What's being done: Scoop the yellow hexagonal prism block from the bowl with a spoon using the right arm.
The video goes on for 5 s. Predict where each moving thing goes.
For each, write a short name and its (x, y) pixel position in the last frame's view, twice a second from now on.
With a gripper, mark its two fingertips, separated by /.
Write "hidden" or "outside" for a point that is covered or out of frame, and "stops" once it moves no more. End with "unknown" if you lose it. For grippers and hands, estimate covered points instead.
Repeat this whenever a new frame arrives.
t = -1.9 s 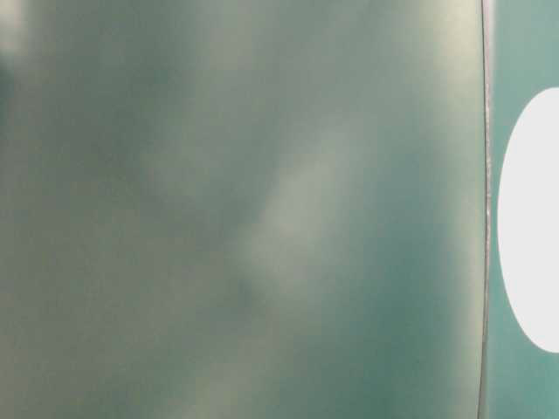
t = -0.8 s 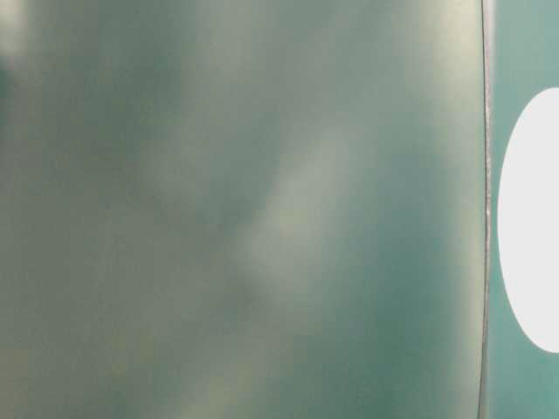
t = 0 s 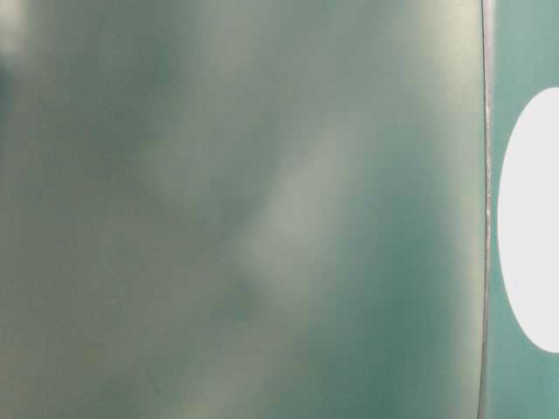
red plastic spoon: hidden hidden hidden hidden hidden hidden hidden hidden (496, 68) (431, 91) (376, 116)
robot's right gripper: outside outside outside outside outside outside outside outside outside outside/(363, 25) (311, 39)/(320, 58)

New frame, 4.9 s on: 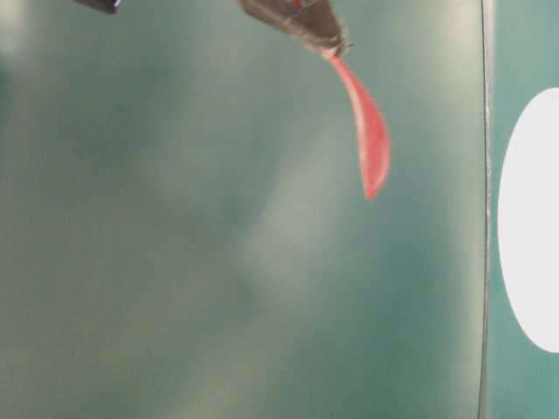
red plastic spoon: (364, 116) (422, 117) (469, 126) (458, 133) (464, 87) (556, 1) hidden hidden hidden hidden hidden
robot's right gripper: (321, 34)/(329, 53) (349, 29)/(356, 53) (427, 55)/(423, 77) (448, 71)/(441, 90) outside/(379, 13) outside outside outside outside outside outside

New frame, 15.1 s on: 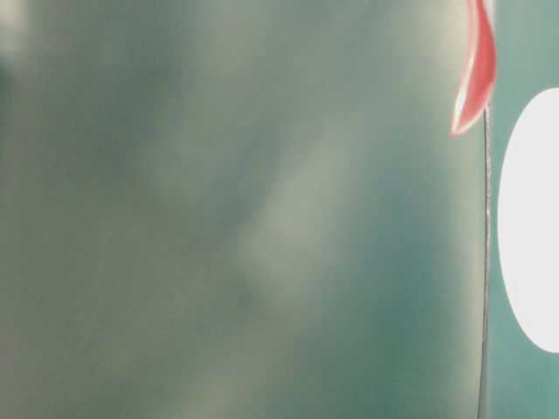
red plastic spoon: (478, 63) (455, 84) (482, 102) (498, 118) (503, 118) (506, 113) (511, 111) (515, 109) (512, 156) (505, 188) (464, 183)
robot's right gripper: outside outside/(427, 2) (453, 29)/(446, 53) (471, 57)/(468, 75) (461, 44)/(457, 58) (482, 57)/(475, 71) (522, 62)/(511, 78) (546, 76)/(532, 90) (547, 134)/(532, 140) (513, 170)/(500, 171) (415, 161)/(413, 164)

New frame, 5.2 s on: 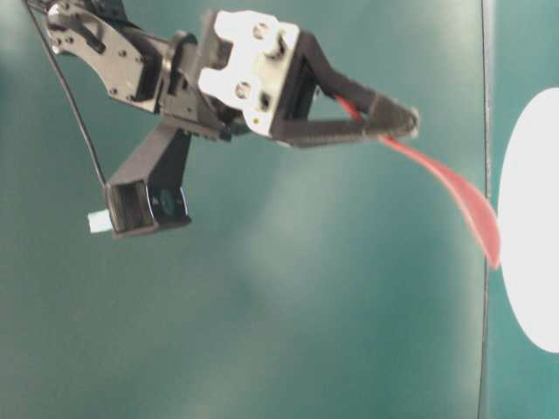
red plastic spoon: (449, 182) (456, 109) (492, 84) (501, 80) (502, 81) (505, 91) (506, 112) (507, 139) (507, 167) (508, 196) (508, 212)
robot's right gripper: (402, 130)/(402, 137) (403, 52)/(403, 67) (441, 38)/(437, 53) (486, 52)/(478, 66) (502, 60)/(493, 73) (516, 73)/(505, 85) (527, 99)/(515, 108) (527, 136)/(513, 141) (524, 152)/(511, 155) (515, 185)/(502, 184) (518, 202)/(503, 199)

